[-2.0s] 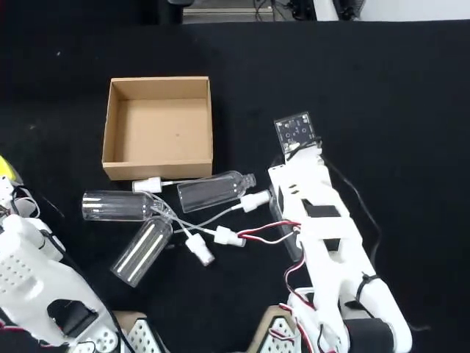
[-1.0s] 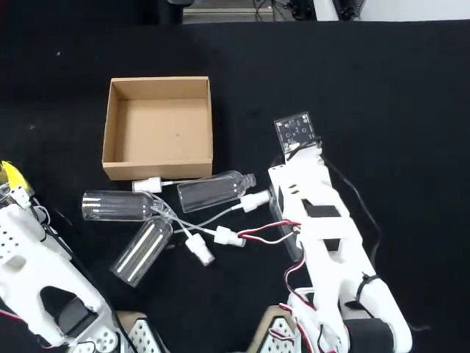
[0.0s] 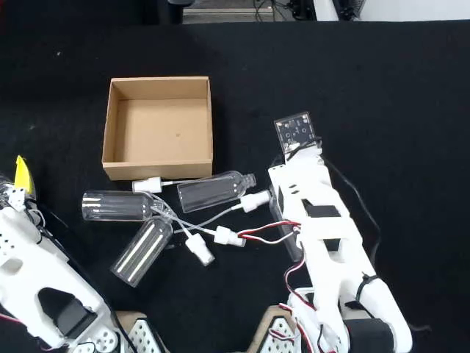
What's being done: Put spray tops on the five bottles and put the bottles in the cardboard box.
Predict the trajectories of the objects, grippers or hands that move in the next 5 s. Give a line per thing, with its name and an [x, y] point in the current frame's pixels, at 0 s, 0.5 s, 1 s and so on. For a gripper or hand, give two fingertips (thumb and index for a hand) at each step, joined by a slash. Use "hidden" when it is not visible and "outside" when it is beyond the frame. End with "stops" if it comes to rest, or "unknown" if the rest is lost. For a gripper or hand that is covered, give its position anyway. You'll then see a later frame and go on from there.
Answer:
clear bottle with white spray top: [2, 190] hidden hidden hidden hidden hidden hidden [54, 65] [94, 69] [127, 78] [130, 83]
left gripper: [0, 171]/[19, 156] [0, 164]/[12, 150] [0, 158]/[5, 144] [0, 153]/[0, 140] [0, 154]/[3, 143] [0, 163]/[2, 151] [4, 140]/[9, 125] [23, 69]/[54, 60] [74, 47]/[114, 45] [113, 61]/[148, 60] [115, 68]/[148, 66]
hand on the left: outside outside outside outside outside outside outside outside [99, 339]/[87, 318] [109, 328]/[98, 310] [93, 323]/[81, 306]

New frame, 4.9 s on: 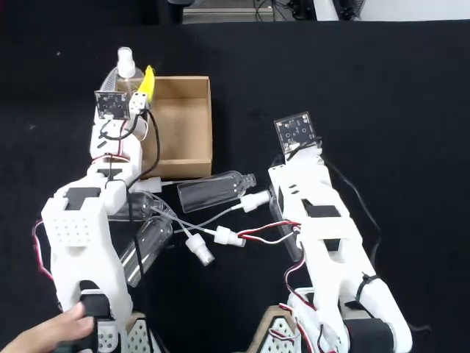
clear bottle with white spray top: [131, 82] [125, 86] [122, 88] [127, 87] stops
left gripper: [117, 67]/[150, 65] [110, 70]/[143, 67] [106, 73]/[140, 71] [111, 78]/[150, 77] [108, 81]/[148, 80] [99, 94]/[143, 92] [90, 108]/[138, 105] [91, 159]/[142, 154] [105, 188]/[151, 193] [120, 210]/[161, 227] [131, 225]/[170, 249]
hand on the left: [93, 322]/[81, 304] [92, 327]/[81, 310] [90, 330]/[80, 315] [87, 332]/[78, 316] [84, 333]/[75, 316] outside outside outside outside outside outside

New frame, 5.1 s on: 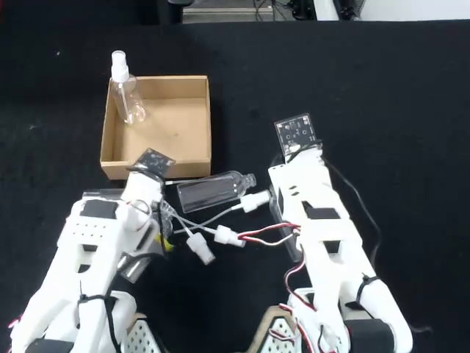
clear plastic bottle: [144, 246] [150, 254] [148, 256] [144, 254] [146, 255] [146, 256] [142, 255] [139, 254] [140, 246] [143, 238] [143, 238]
white spray top with tube: [220, 234] [220, 237] [220, 237] [221, 236] [221, 236] [220, 233] [231, 231] [241, 228] [373, 175] [382, 196] [379, 206]
left gripper: [132, 227]/[172, 249] [139, 238]/[172, 259] [138, 241]/[169, 260] [136, 240]/[165, 258] [137, 242]/[167, 260] [137, 243]/[167, 260] [133, 240]/[163, 256] [128, 238]/[159, 252] [128, 235]/[161, 247] [131, 230]/[166, 240] [131, 230]/[167, 240]
right gripper: [282, 199]/[295, 196] [282, 199]/[295, 196] [277, 199]/[292, 193] [261, 210]/[277, 199] [233, 238]/[247, 217] [222, 243]/[230, 227] [229, 241]/[240, 225] [236, 238]/[250, 224] [363, 196]/[382, 197] [369, 203]/[388, 208] [369, 212]/[387, 216]

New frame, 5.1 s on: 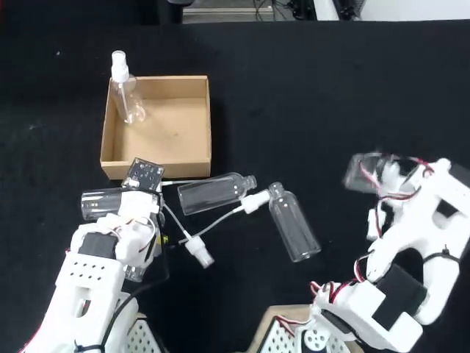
clear plastic bottle: [143, 238] [143, 238] [143, 238] [143, 238] [143, 238] [143, 238] [143, 238] [144, 236] [150, 225] [154, 220] [159, 219]
white spray top with tube: [378, 208] [379, 206] [373, 208] [374, 214] [378, 211] [379, 205] [379, 198] [370, 188] [327, 163] [299, 137] [280, 110]
left gripper: [131, 230]/[167, 240] [131, 230]/[167, 240] [131, 230]/[167, 240] [131, 230]/[167, 240] [131, 230]/[167, 240] [131, 230]/[167, 240] [131, 230]/[167, 240] [132, 228]/[168, 237] [137, 217]/[173, 224] [141, 211]/[177, 218] [145, 208]/[182, 215]
right gripper: [369, 213]/[387, 218] [369, 211]/[387, 215] [364, 203]/[372, 220] [364, 217]/[375, 208] [367, 215]/[381, 202] [368, 208]/[384, 196] [368, 201]/[384, 189] [359, 188]/[376, 178] [314, 156]/[335, 149] [284, 128]/[308, 123] [263, 102]/[290, 96]

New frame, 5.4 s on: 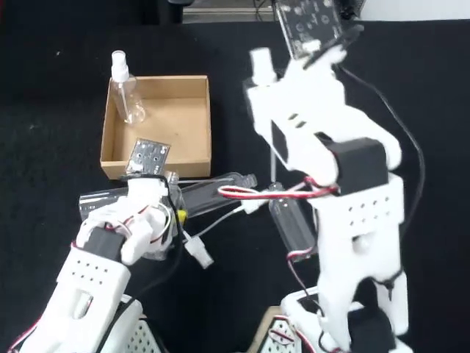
clear plastic bottle: [162, 218] [156, 199] [161, 185] [178, 179] [170, 158] [166, 154] stops
white spray top with tube: [266, 90] [247, 66] [237, 51] [228, 52] [212, 55] [189, 40] [186, 40] [184, 41] [197, 55] [211, 83] [213, 99]
left gripper: [148, 206]/[185, 213] [141, 187]/[180, 191] [146, 171]/[186, 175] [168, 164]/[207, 171] [157, 146]/[197, 150] [154, 141]/[192, 146] stops
right gripper: [248, 82]/[278, 77] [229, 58]/[260, 54] [219, 42]/[250, 38] [209, 44]/[242, 40] [192, 46]/[225, 41] [169, 25]/[202, 19] [166, 25]/[201, 19] [163, 26]/[199, 19] [178, 36]/[218, 31] [193, 68]/[225, 57] [195, 87]/[223, 74]

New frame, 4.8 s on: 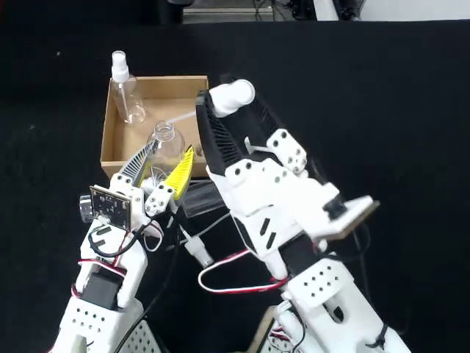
clear plastic bottle: [166, 154] [166, 154] [166, 154] [166, 154] [166, 154] [166, 155] [165, 155] [165, 154] [127, 153] [62, 150] [10, 147]
white spray top with tube: [220, 103] [198, 91] [173, 91] [169, 102] [173, 109] [168, 119] [162, 126] [162, 127] [122, 129] [55, 133] [1, 135]
left gripper: [154, 141]/[192, 146] [154, 141]/[192, 146] [154, 141]/[192, 146] [154, 141]/[192, 146] [154, 141]/[192, 146] [153, 142]/[192, 147] [152, 141]/[192, 146] [152, 141]/[192, 146] [114, 144]/[149, 138] [51, 148]/[78, 126] [0, 151]/[21, 117]
right gripper: [202, 90]/[227, 76] [181, 81]/[217, 71] [156, 84]/[184, 67] [150, 91]/[180, 78] [151, 98]/[183, 88] [145, 109]/[182, 96] [201, 90]/[239, 79] [267, 131]/[293, 125] [277, 168]/[295, 166] [267, 169]/[283, 169] [259, 169]/[273, 171]

